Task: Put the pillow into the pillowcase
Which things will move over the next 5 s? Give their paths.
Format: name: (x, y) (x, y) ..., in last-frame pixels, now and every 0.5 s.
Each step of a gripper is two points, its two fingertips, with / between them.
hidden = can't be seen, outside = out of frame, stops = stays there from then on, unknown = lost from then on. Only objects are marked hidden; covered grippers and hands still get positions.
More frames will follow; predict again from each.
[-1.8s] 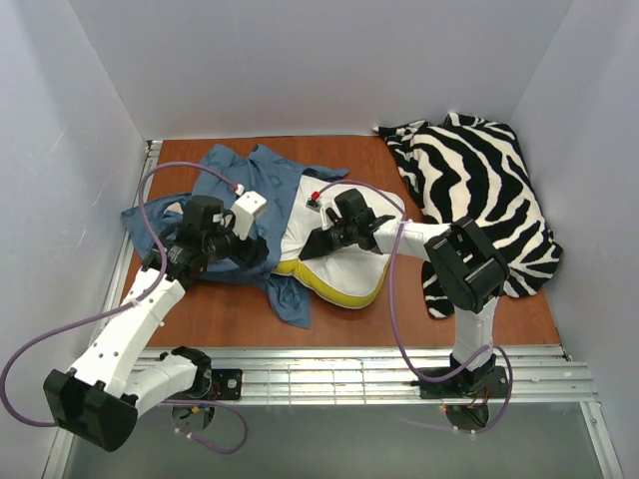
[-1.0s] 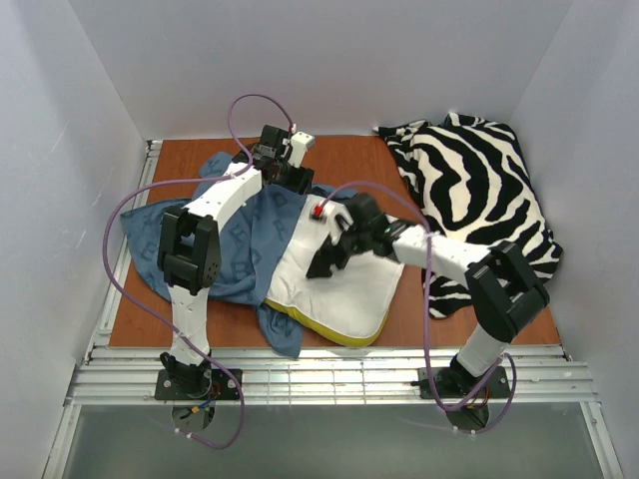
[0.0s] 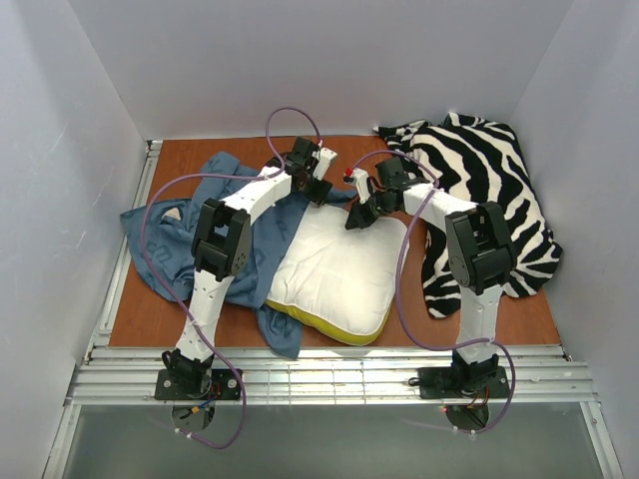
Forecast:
white pillow with yellow edge: (334, 271) (334, 274) (334, 276) (336, 265) (332, 257) (332, 243) (332, 229) (333, 216) (334, 211) (334, 229) (327, 248)
blue printed pillowcase: (230, 242) (233, 241) (236, 239) (239, 235) (238, 230) (238, 221) (238, 212) (238, 203) (231, 197) (232, 208) (238, 230)
left gripper: (326, 201)/(319, 205) (338, 202)/(332, 206) (349, 204)/(345, 207) (334, 178)/(333, 183) (277, 147)/(279, 156) (261, 183)/(257, 195) (246, 220)/(235, 233) (245, 258)/(230, 272) (291, 250)/(283, 259) (314, 270)/(308, 277) (299, 221)/(289, 229)
right gripper: (345, 227)/(359, 228) (345, 225)/(359, 227) (344, 223)/(358, 227) (342, 212)/(357, 218) (334, 210)/(348, 215) (318, 209)/(331, 214) (301, 209)/(313, 214) (287, 206)/(298, 211) (285, 190)/(296, 198) (292, 219)/(300, 227) (290, 243)/(306, 247)

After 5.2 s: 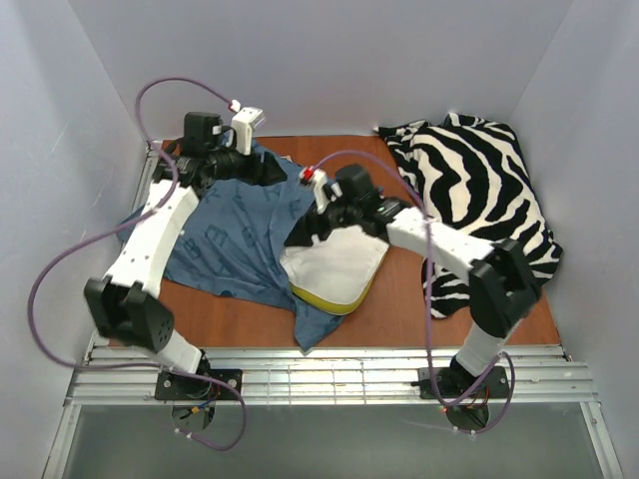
white pillow with yellow edge: (321, 251) (319, 258) (316, 264) (314, 268) (313, 269) (314, 262) (310, 275) (308, 285) (306, 283) (303, 279) (301, 275)
blue printed pillowcase: (240, 237) (235, 240) (231, 242) (228, 245) (226, 247) (230, 246) (227, 251) (225, 254) (226, 252) (227, 249) (229, 246)
left gripper: (287, 176)/(275, 185) (307, 169)/(298, 180) (328, 162)/(321, 175) (329, 180)/(322, 191) (322, 204)/(316, 211) (342, 187)/(338, 192) (340, 204)/(337, 207) (332, 232)/(320, 237) (332, 246)/(314, 254) (334, 257)/(316, 268) (337, 267)/(317, 281)
right gripper: (285, 243)/(308, 245) (308, 239)/(328, 243) (331, 234)/(349, 240) (339, 233)/(356, 239) (336, 230)/(352, 235) (332, 210)/(341, 214) (333, 215)/(339, 219) (349, 221)/(355, 226) (359, 217)/(365, 223) (361, 215)/(368, 222) (363, 212)/(371, 221)

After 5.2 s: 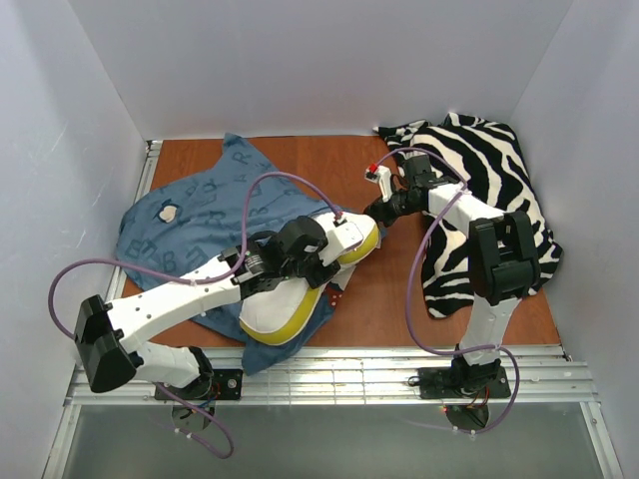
white pillow with yellow edge: (300, 273) (295, 267) (291, 260) (287, 252) (287, 234) (286, 216) (285, 214) (288, 224) stops
blue printed pillowcase: (230, 244) (230, 246) (231, 249) (232, 251) (265, 235) (298, 216) (297, 209) (292, 211) (291, 211) (286, 215) (282, 219)
left gripper: (337, 271)/(318, 286) (327, 259)/(307, 276) (321, 249)/(302, 265) (314, 238)/(297, 253) (312, 233)/(299, 244) (310, 229)/(301, 237) (292, 217)/(287, 227) (234, 209)/(235, 218) (213, 245)/(215, 256) (210, 259)/(210, 269) (207, 274)/(205, 282)
right gripper: (364, 212)/(372, 221) (374, 229)/(381, 238) (366, 225)/(372, 233) (358, 222)/(363, 228) (362, 250)/(367, 254) (366, 278)/(372, 282) (360, 266)/(369, 269) (333, 238)/(354, 240) (267, 265)/(282, 269) (261, 257)/(277, 263) (256, 249)/(272, 256)

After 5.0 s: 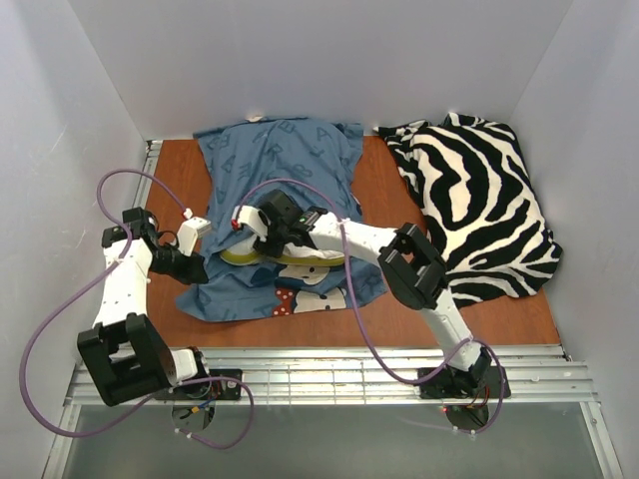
white pillow with yellow edge: (286, 220) (293, 234) (293, 234) (293, 234) (295, 232) (299, 223) (300, 225) (300, 224) (301, 216) (303, 208) (305, 219)
blue printed pillowcase: (282, 219) (292, 230) (292, 230) (292, 230) (293, 229) (295, 226) (296, 227) (296, 226) (296, 223) (297, 220) (300, 227)
left gripper: (207, 274)/(205, 282) (212, 261)/(209, 269) (246, 269)/(241, 277) (280, 277)/(274, 285) (298, 280)/(291, 288) (302, 263)/(292, 271) (306, 256)/(294, 264) (309, 252)/(298, 260) (310, 242)/(301, 248) (312, 232)/(305, 237) (315, 244)/(310, 247)
right gripper: (256, 249)/(272, 256) (307, 281)/(329, 282) (324, 285)/(346, 287) (341, 289)/(363, 291) (350, 292)/(371, 293) (355, 288)/(376, 291) (356, 281)/(378, 288) (359, 280)/(380, 289) (364, 283)/(385, 294) (369, 286)/(390, 299) (347, 275)/(367, 282)

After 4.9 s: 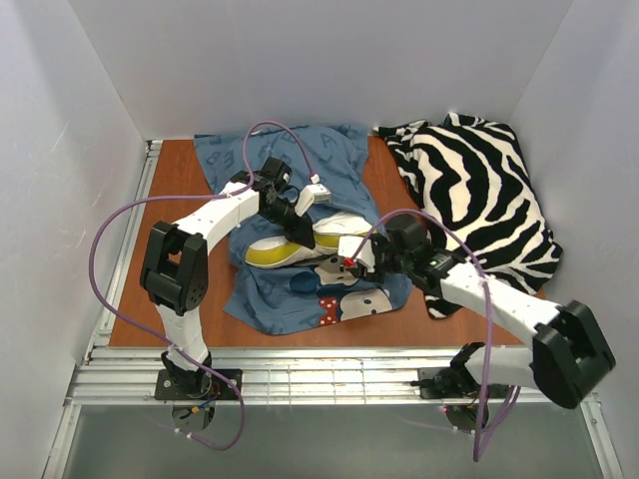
white pillow with yellow edge: (305, 219) (306, 219) (305, 219) (303, 226) (299, 237) (299, 237) (298, 237) (295, 237) stops
blue printed pillowcase: (300, 227) (300, 227) (300, 227) (299, 233) (298, 242) stops
left gripper: (315, 244)/(310, 247) (316, 244)/(312, 247) (316, 243)/(310, 246) (312, 254)/(307, 258) (304, 271)/(298, 275) (304, 271)/(298, 275) (303, 272)/(297, 276) (298, 273)/(292, 277) stops
right gripper: (352, 272)/(372, 280) (323, 285)/(343, 289) (316, 285)/(336, 288) (343, 288)/(360, 294) (360, 288)/(376, 289) (344, 303)/(367, 301) (330, 292)/(355, 292) (344, 255)/(378, 262) (346, 273)/(375, 271) (342, 291)/(365, 288) (340, 304)/(364, 300)

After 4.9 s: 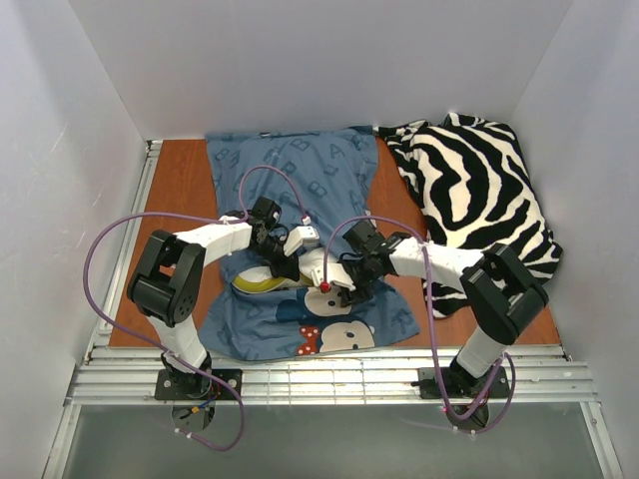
white pillow with yellow edge: (295, 242) (293, 242) (296, 247) (293, 247) (290, 250) (288, 250) (309, 252) (324, 254) (320, 254) (312, 254) (304, 254)
blue printed pillowcase: (299, 244) (300, 246) (303, 247) (300, 245) (298, 246) (298, 246) (285, 258) (274, 268) (268, 268) (261, 267) (253, 265)
left gripper: (299, 277)/(293, 280) (296, 279)/(290, 281) (294, 283)/(287, 286) (292, 281)/(284, 285) (290, 261)/(282, 265) (265, 232)/(257, 238) (270, 251)/(263, 258) (299, 253)/(292, 259) (316, 239)/(308, 245) (321, 237)/(314, 245) (326, 236)/(319, 245)
right gripper: (341, 304)/(365, 300) (330, 300)/(351, 295) (326, 292)/(332, 290) (333, 270)/(339, 270) (344, 263)/(351, 262) (343, 260)/(350, 261) (331, 220)/(339, 223) (342, 196)/(350, 202) (360, 206)/(368, 212) (369, 219)/(377, 225) (379, 233)/(386, 237)

